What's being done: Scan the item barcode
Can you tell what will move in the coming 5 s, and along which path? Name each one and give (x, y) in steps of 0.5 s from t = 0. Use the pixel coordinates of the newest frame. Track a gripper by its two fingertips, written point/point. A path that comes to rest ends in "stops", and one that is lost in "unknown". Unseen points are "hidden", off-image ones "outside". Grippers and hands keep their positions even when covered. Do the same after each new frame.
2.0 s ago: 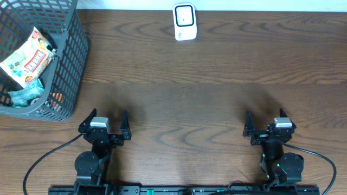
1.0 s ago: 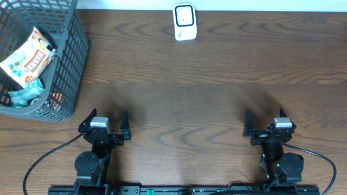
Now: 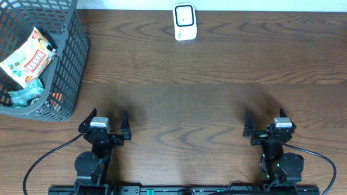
colourful snack bag: (29, 58) (29, 58) (29, 58) (29, 58) (29, 58) (29, 58) (29, 58) (29, 58) (29, 58) (30, 57) (12, 34)
left gripper: (95, 108)/(126, 111) (90, 102)/(127, 111) (77, 80)/(123, 93) (89, 24)/(144, 46) outside (19, 24)/(37, 31) (23, 38)/(44, 46) (25, 48)/(47, 55) (26, 53)/(46, 61) (31, 53)/(40, 57) (5, 26)/(13, 29)

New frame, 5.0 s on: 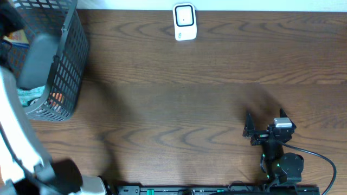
colourful snack bag: (12, 34) (60, 23) (152, 39) (192, 72) (205, 69) stops
light teal wipes packet: (28, 95) (28, 95) (28, 95) (28, 95) (28, 95) (28, 95) (28, 95) (28, 95) (29, 95) (29, 94) (21, 66)
left gripper: (5, 26)/(13, 29) (42, 12)/(49, 17) (149, 27)/(156, 31) (192, 62)/(200, 65) (185, 49)/(200, 56) (105, 34)/(122, 40) (14, 56)/(33, 58) (17, 81)/(34, 80) (24, 89)/(38, 87) (26, 91)/(35, 89) (13, 64)/(19, 62)

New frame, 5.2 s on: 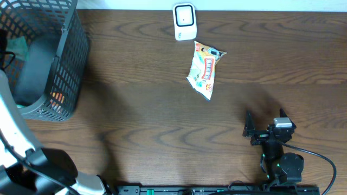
light teal wipes packet: (16, 48) (72, 53) (129, 59) (175, 66) (177, 74) stops
left gripper: (3, 45)/(9, 44) (64, 50)/(70, 50) (124, 54)/(131, 55) (173, 60)/(181, 62) (171, 65)/(182, 68) (137, 47)/(152, 51) (26, 35)/(46, 35) (13, 68)/(30, 65) (15, 90)/(31, 85) (12, 100)/(27, 94) (14, 103)/(27, 98)

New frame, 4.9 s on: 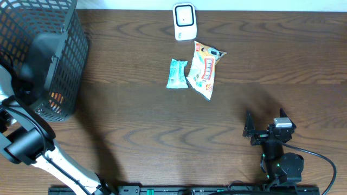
small teal tissue pack: hidden hidden hidden (42, 33) (146, 34) hidden (151, 71) (147, 69) (143, 69) stops
left gripper: (13, 103)/(27, 97) (12, 99)/(24, 94) (4, 73)/(15, 68) (35, 37)/(45, 34) (138, 32)/(148, 36) (150, 59)/(163, 62) (146, 68)/(161, 72) (137, 61)/(154, 65) (104, 45)/(121, 48) (32, 34)/(53, 34) (29, 54)/(48, 52)

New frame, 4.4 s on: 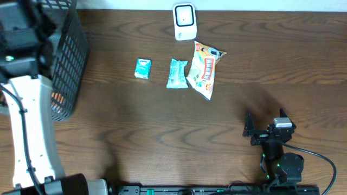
left gripper: (33, 31)/(53, 31) (29, 52)/(49, 50) (26, 72)/(44, 68) (25, 88)/(42, 83) (28, 98)/(44, 92) (30, 104)/(45, 99) (30, 104)/(43, 99) (22, 89)/(33, 84) (4, 51)/(12, 47) (84, 33)/(97, 34) (129, 49)/(145, 51)

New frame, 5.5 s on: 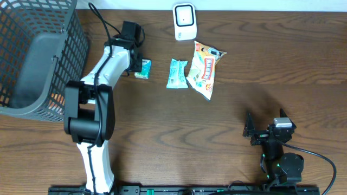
small teal tissue pack: (143, 69) (155, 70) (157, 70) stops
small orange packet: (56, 103) (56, 103) hidden hidden hidden hidden (56, 103) (54, 104) (51, 104) (39, 86) (11, 28)
left gripper: (125, 65)/(140, 68) (132, 68)/(147, 70) (107, 51)/(129, 54) (64, 19)/(89, 22) (51, 44)/(73, 42) (38, 68)/(57, 62) (30, 90)/(46, 81) (36, 102)/(53, 92) (41, 106)/(55, 97) (32, 88)/(44, 80) (6, 35)/(20, 29)

